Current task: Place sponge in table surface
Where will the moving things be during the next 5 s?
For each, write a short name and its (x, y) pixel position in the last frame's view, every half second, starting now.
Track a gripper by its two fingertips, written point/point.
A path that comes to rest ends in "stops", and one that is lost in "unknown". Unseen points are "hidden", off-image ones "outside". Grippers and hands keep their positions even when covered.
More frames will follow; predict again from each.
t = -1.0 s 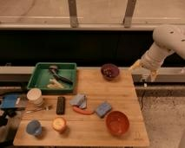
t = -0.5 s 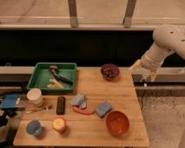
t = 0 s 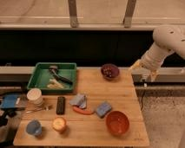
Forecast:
robot's right gripper: (132, 73)/(153, 81) (132, 73)/(153, 81) (132, 73)/(153, 81) (132, 72)/(153, 80) (121, 80)/(143, 87) (106, 88)/(126, 93) (100, 90)/(120, 94) (99, 93)/(118, 96) (97, 102)/(115, 105) (96, 105)/(114, 109) (100, 108)/(110, 110)

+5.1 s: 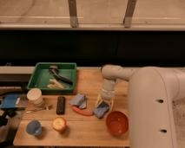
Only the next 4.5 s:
blue sponge: (101, 110) (101, 105) (101, 92) (102, 83) (101, 88) (100, 100) (100, 104) stops
robot's right gripper: (101, 108)/(109, 109) (104, 105)/(105, 105) (104, 91)/(105, 91) (107, 81)/(108, 82) (105, 87)/(106, 88) (104, 99)/(105, 100) (101, 102)/(109, 104) (97, 101)/(112, 104) (97, 100)/(112, 103) (98, 94)/(114, 98)

